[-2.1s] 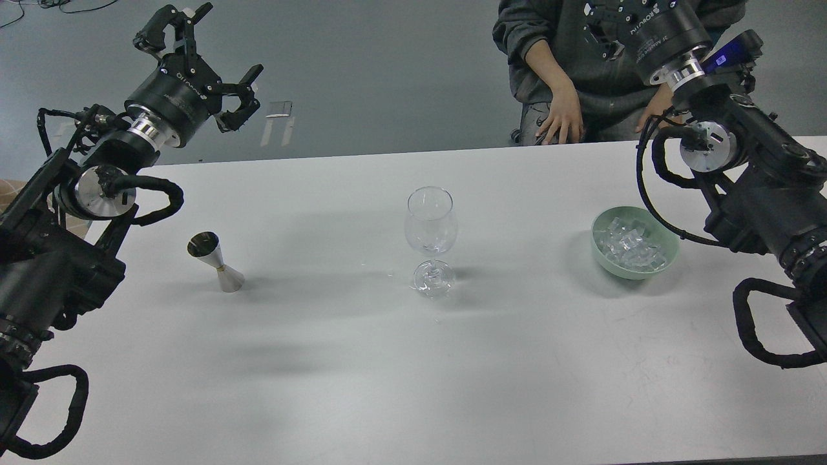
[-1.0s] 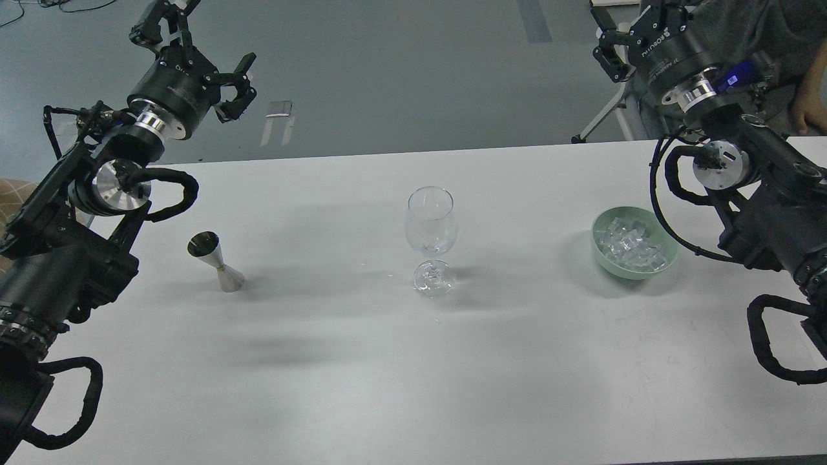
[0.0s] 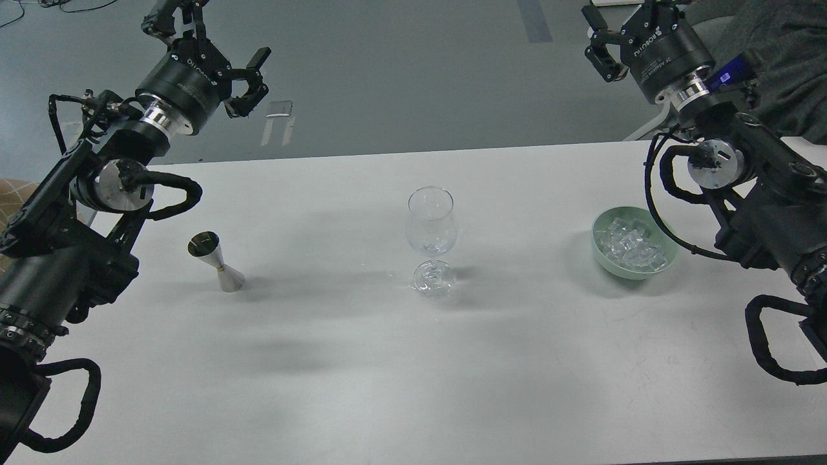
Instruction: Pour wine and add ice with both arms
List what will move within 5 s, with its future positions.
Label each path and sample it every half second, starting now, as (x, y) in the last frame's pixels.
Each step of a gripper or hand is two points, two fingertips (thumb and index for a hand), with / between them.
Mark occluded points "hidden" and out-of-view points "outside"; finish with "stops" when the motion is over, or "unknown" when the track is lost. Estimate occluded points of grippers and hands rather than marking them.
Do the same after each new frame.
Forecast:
robot's left gripper: outside/(264, 45) outside/(267, 43) outside/(267, 34) (139, 15)/(200, 78) (136, 165)/(194, 211) (170, 236)/(228, 266) (182, 265)/(237, 285) (186, 253)/(237, 270) (195, 246)/(241, 261) (211, 246)/(240, 255) (219, 248)/(240, 255)
robot's right gripper: outside/(587, 9) outside/(588, 8) outside/(587, 8) outside/(580, 12) outside/(583, 17) outside/(589, 20) outside/(589, 22) outside/(585, 28) outside/(587, 29) outside/(587, 33) outside/(587, 39)

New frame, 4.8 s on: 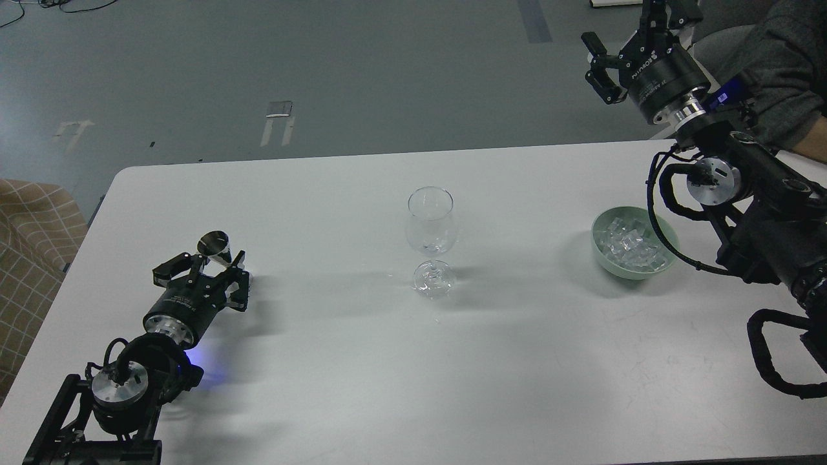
steel jigger: (222, 261) (229, 260) (234, 253) (244, 221) (276, 179) (319, 168) (372, 174) (383, 173) (383, 167) stops
robot's left gripper: (215, 246)/(239, 254) (225, 248)/(242, 253) (235, 247)/(240, 248) (249, 218)/(249, 218) (282, 176)/(282, 176) (330, 158)/(330, 159) (387, 171)/(388, 171) (391, 170)/(392, 171) (388, 160)/(388, 161) (395, 158)/(396, 159) (391, 153)/(392, 154)
robot's right gripper: outside/(586, 36) outside/(587, 40) outside/(587, 40) outside/(588, 40) outside/(587, 42) outside/(586, 47) outside/(585, 51) stops

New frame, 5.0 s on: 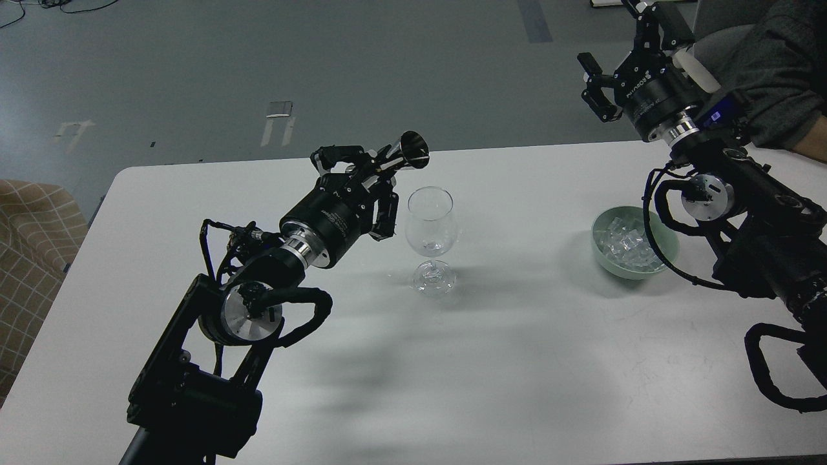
steel jigger: (386, 161) (381, 155) (374, 151) (365, 149) (357, 148) (364, 149) (369, 151) (373, 152) (377, 156) (341, 164) (284, 192)
robot's left gripper: (391, 153)/(392, 154) (385, 145)/(386, 147) (377, 140)/(378, 142) (367, 137)/(368, 139) (359, 134)/(360, 136) (367, 134)/(368, 135) (369, 132)/(370, 134) (376, 135)/(376, 137) (384, 140)/(384, 141) (326, 122)/(327, 124) (247, 173)/(250, 174)

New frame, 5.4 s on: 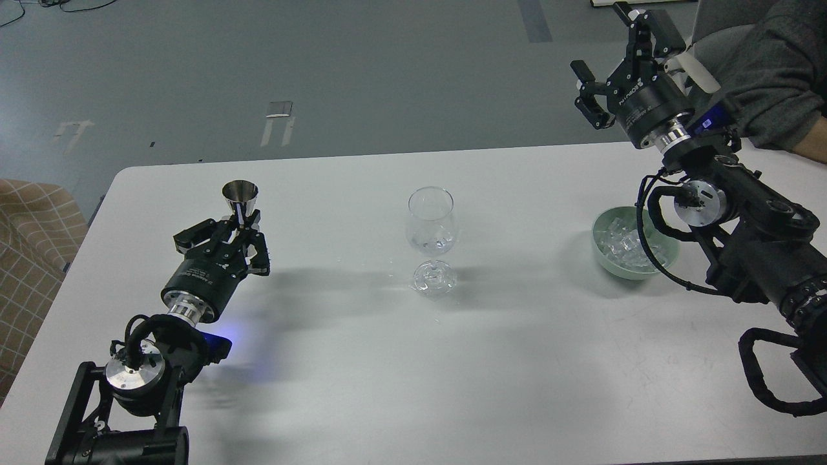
steel jigger: (242, 213) (240, 240) (246, 249) stops
robot's left gripper: (244, 213)/(252, 216) (234, 234)/(253, 239) (235, 235)/(258, 241) (230, 234)/(262, 242) (220, 239)/(271, 256) (177, 267)/(229, 292) (24, 164)/(90, 206) (70, 21)/(129, 76) (100, 25)/(157, 79) (118, 26)/(174, 79) (118, 24)/(174, 78)
robot's right gripper: (615, 9)/(576, 63) (616, 9)/(576, 63) (616, 9)/(576, 63) (614, 10)/(575, 63) (612, 10)/(573, 64) (622, 9)/(583, 63) (651, 25)/(629, 79) (647, 138)/(679, 146) (657, 221)/(689, 207) (630, 250)/(655, 239) (617, 245)/(642, 233)

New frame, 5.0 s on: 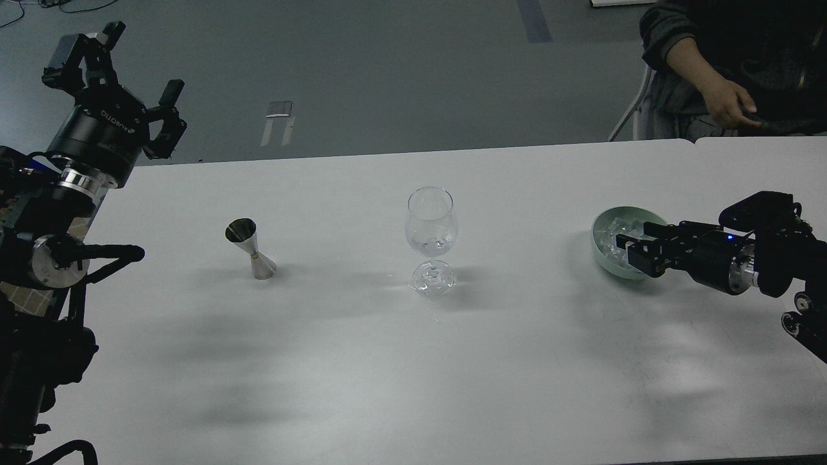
clear ice cube: (622, 240) (623, 240) (641, 186) (553, 87) (474, 134) (448, 171) (434, 183) (420, 195) (426, 220) (431, 240) (432, 242)
human hand on the left: (755, 110)/(759, 125) (656, 120)/(659, 129) (605, 105)/(608, 114) outside outside outside outside outside outside outside outside
robot's left gripper: (118, 24)/(174, 78) (115, 21)/(172, 75) (115, 19)/(172, 73) (114, 12)/(172, 67) (116, 14)/(173, 69) (119, 20)/(176, 74) (121, 20)/(177, 74) (116, 19)/(174, 73) (117, 19)/(174, 73) (113, 15)/(171, 70) (130, 8)/(184, 63)
robot's right gripper: (617, 245)/(642, 233) (616, 248)/(626, 243) (636, 208)/(636, 208) (576, 62)/(576, 62) (448, 145)/(448, 145) (445, 183)/(445, 183) (420, 194)/(420, 194) (413, 207)/(419, 195) (415, 210)/(425, 189) (406, 168)/(431, 123) outside

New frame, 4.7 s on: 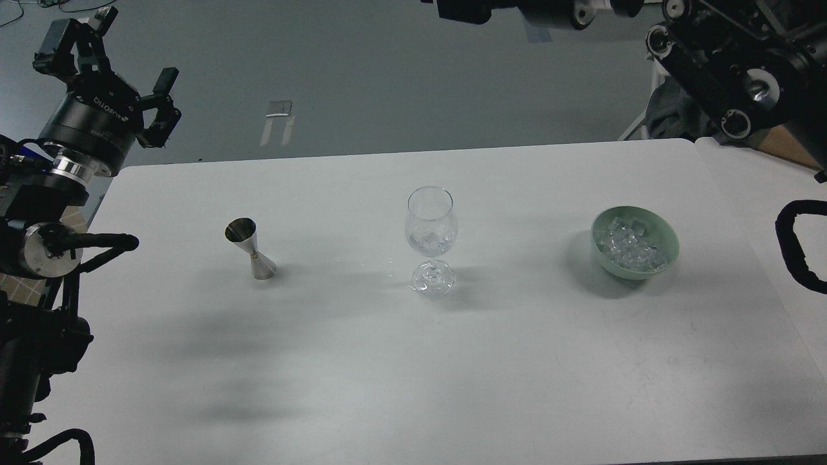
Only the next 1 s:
robot's left gripper: (110, 11)/(168, 66) outside/(213, 48) (193, 6)/(245, 54)

